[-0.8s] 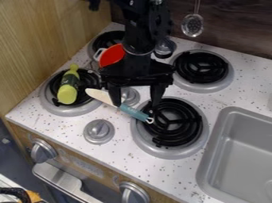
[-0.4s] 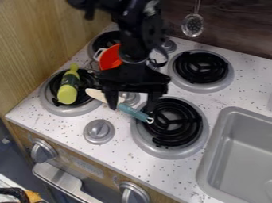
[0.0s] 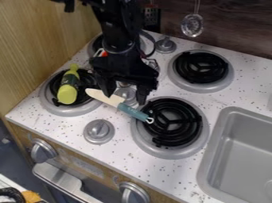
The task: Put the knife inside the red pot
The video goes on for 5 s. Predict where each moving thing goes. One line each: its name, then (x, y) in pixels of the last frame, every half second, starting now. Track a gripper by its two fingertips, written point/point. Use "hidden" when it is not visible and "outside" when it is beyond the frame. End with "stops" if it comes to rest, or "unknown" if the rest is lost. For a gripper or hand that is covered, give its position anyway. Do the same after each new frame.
toy knife with teal handle: (119, 105) (119, 105) (119, 105) (119, 105) (119, 105) (119, 105) (119, 105) (116, 105) (117, 104) (124, 98) (127, 80)
black robot gripper: (108, 96)/(141, 104) (124, 83)/(144, 98) (127, 87)/(135, 107) (122, 94)/(117, 114) (123, 97)/(115, 117) (128, 100)/(120, 120) (133, 105)/(127, 124) (132, 107)/(128, 120) (134, 108)/(132, 117) (142, 101)/(140, 111) (145, 83)/(143, 92)

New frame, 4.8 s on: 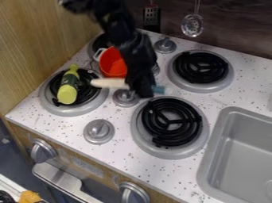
toy knife with teal handle: (129, 86) (124, 71) (119, 56) (113, 44) (107, 46) (102, 47) (103, 55) (102, 60) stops
black robot gripper: (147, 88)/(146, 97) (141, 75)/(139, 84) (134, 61)/(132, 70) (127, 51)/(124, 60) (120, 52)/(117, 61) (116, 52)/(112, 61) (120, 54)/(115, 65) (127, 52)/(117, 70) (124, 49)/(120, 69) (129, 50)/(137, 69) (150, 52)/(171, 70)

